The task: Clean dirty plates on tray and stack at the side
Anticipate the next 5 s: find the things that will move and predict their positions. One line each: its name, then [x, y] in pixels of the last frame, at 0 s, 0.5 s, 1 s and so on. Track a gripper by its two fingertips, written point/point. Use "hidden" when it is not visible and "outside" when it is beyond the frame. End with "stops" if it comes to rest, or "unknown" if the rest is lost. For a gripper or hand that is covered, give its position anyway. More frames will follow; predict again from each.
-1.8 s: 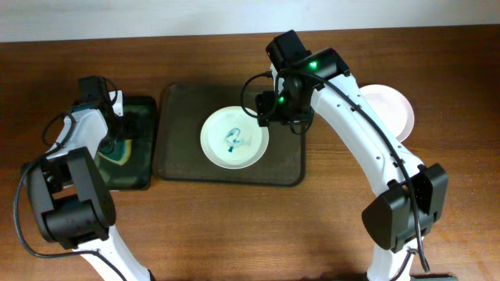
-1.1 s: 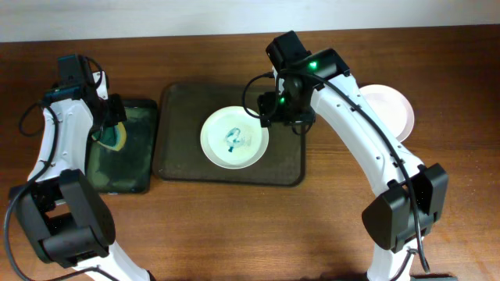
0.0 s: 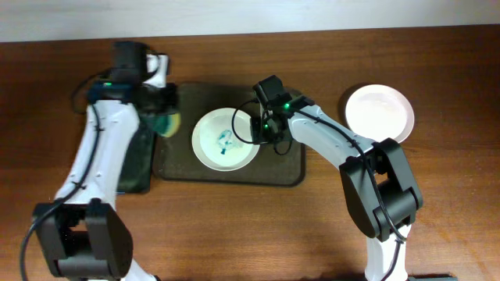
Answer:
green and yellow sponge: [165, 123] [214, 137] [230, 140] [217, 144] [208, 145] [205, 141] [204, 138] [207, 136] [210, 134] [206, 132] [130, 130]
pale white plate: [226, 139] [223, 137] [223, 139] [221, 139] [220, 138] [220, 135] [220, 133] [220, 133] [221, 133] [222, 133] [238, 133]
robot's left gripper: [170, 100]/[170, 100] [220, 120]/[221, 120] [237, 126]/[237, 126] [211, 128]/[211, 128] [232, 136]/[233, 136] [236, 126]/[236, 125] [207, 124]/[208, 124] [195, 126]/[195, 126] [226, 114]/[226, 114] [205, 120]/[205, 120] [116, 115]/[117, 115]
robot's right gripper: [259, 136]/[259, 136] [254, 133]/[254, 133] [254, 135]/[262, 137] [252, 138]/[252, 138] [253, 138]/[253, 139] [255, 137]/[255, 137] [252, 139]/[252, 139] [253, 140]/[254, 140] [254, 141]/[254, 141] [254, 142]/[254, 142] [271, 132]/[272, 132]

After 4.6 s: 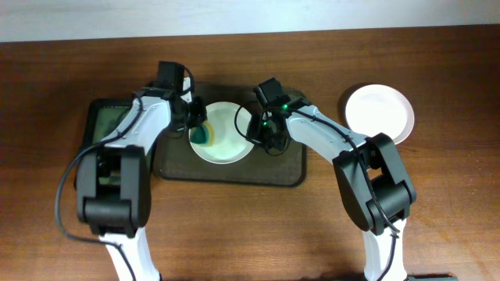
green and yellow sponge: [202, 132] [128, 133] [120, 144] [120, 141] [120, 141] hidden hidden hidden [120, 141] stops
pale white plate: [222, 133] [244, 130] [262, 110] [246, 102] [247, 106] [355, 98] [386, 108] [379, 114] stops
robot's left gripper: [202, 118]/[203, 118] [114, 118]/[114, 117] [110, 135]/[137, 131] [95, 106]/[137, 101] [98, 113]/[140, 108] [156, 116]/[193, 119] [156, 110]/[193, 114] [148, 126]/[188, 130] [155, 178]/[195, 186] [151, 175]/[192, 185] [157, 178]/[196, 189]
robot's right gripper: [254, 142]/[255, 142] [277, 120]/[278, 120] [287, 98]/[287, 98] [263, 95]/[264, 95] [268, 105]/[268, 105] [426, 109]/[426, 109] [406, 108]/[426, 124] [282, 121]/[311, 118] [272, 198]/[310, 178] stops

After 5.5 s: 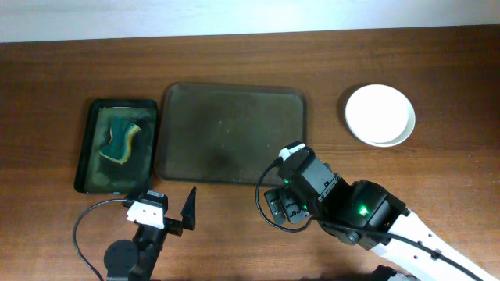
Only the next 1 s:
robot's right gripper: [270, 198]/[307, 179] [329, 162]/[371, 157] [325, 186]/[362, 176]

